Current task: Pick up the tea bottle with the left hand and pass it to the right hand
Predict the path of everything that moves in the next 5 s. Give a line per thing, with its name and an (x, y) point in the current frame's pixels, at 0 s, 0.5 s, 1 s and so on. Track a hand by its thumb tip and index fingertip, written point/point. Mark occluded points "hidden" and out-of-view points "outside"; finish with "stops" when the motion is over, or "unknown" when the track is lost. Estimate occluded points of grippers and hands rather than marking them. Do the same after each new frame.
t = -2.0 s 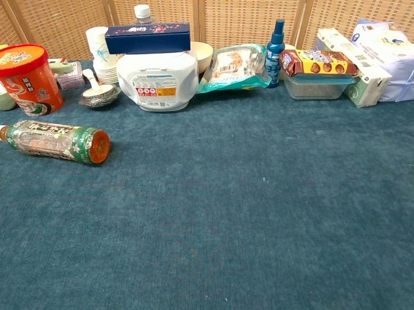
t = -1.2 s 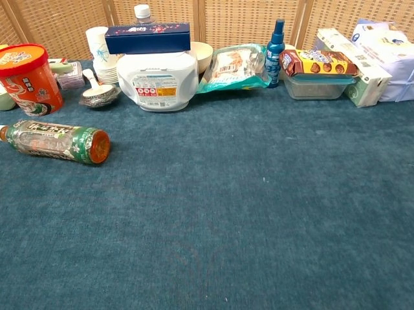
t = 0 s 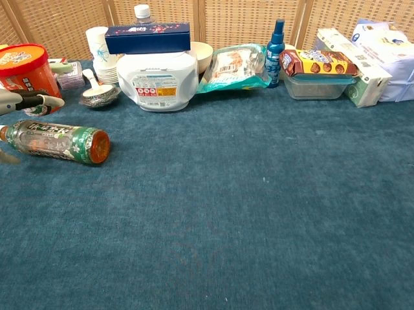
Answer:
tea bottle with green label: (56, 141) (53, 144) (54, 143) (69, 116) (102, 76) (175, 76) (226, 77) (231, 76) (226, 72) (213, 67) (227, 87)
left robot hand: (20, 161)/(63, 103) (27, 163)/(50, 128) (31, 162)/(48, 129) (45, 132)/(60, 98) (81, 98)/(94, 54) (148, 95)/(164, 52) (199, 98)/(210, 51) (208, 100)/(212, 53) (208, 101)/(208, 54) (196, 96)/(199, 46) (210, 114)/(210, 67)
right robot hand: outside outside outside outside outside outside (400, 158)/(372, 62) (346, 151)/(323, 57) (322, 143)/(304, 49) (343, 144)/(322, 56) (336, 130)/(318, 39)

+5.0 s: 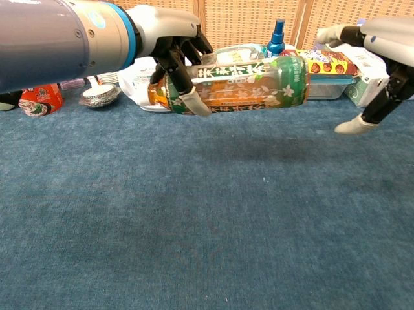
tea bottle with green label: (227, 87) (246, 89) (257, 89) (259, 92) (274, 94) (280, 102) (284, 105) (291, 102) (302, 102) (320, 98) (332, 91)
left robot hand: (210, 114)/(210, 67) (227, 119)/(223, 72) (238, 119)/(231, 72) (242, 119)/(234, 72) (261, 117)/(249, 70) (263, 123)/(256, 76) (259, 127)/(264, 62) (255, 125)/(264, 59) (249, 107)/(260, 40) (199, 70)/(210, 7) (98, 67)/(107, 0)
right robot hand: (336, 130)/(318, 39) (308, 136)/(286, 42) (309, 138)/(278, 44) (318, 143)/(285, 50) (309, 134)/(281, 57) (306, 130)/(296, 79) (310, 130)/(300, 81) (314, 127)/(305, 79) (324, 126)/(316, 78) (338, 124)/(331, 77) (348, 121)/(342, 72)

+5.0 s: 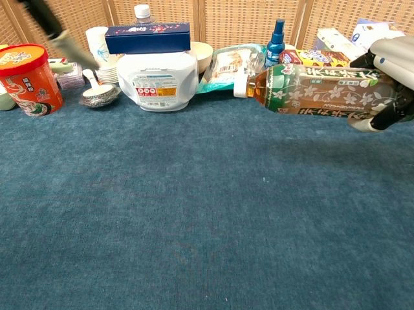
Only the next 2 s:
tea bottle with green label: (332, 91) (338, 73) (322, 72) (278, 53) (263, 46)
left robot hand: (98, 67)/(107, 0) (21, 25)/(10, 0) outside outside outside
right robot hand: (348, 121)/(342, 72) (354, 107)/(349, 60) (329, 110)/(329, 64) (272, 107)/(285, 71) (248, 101)/(267, 70)

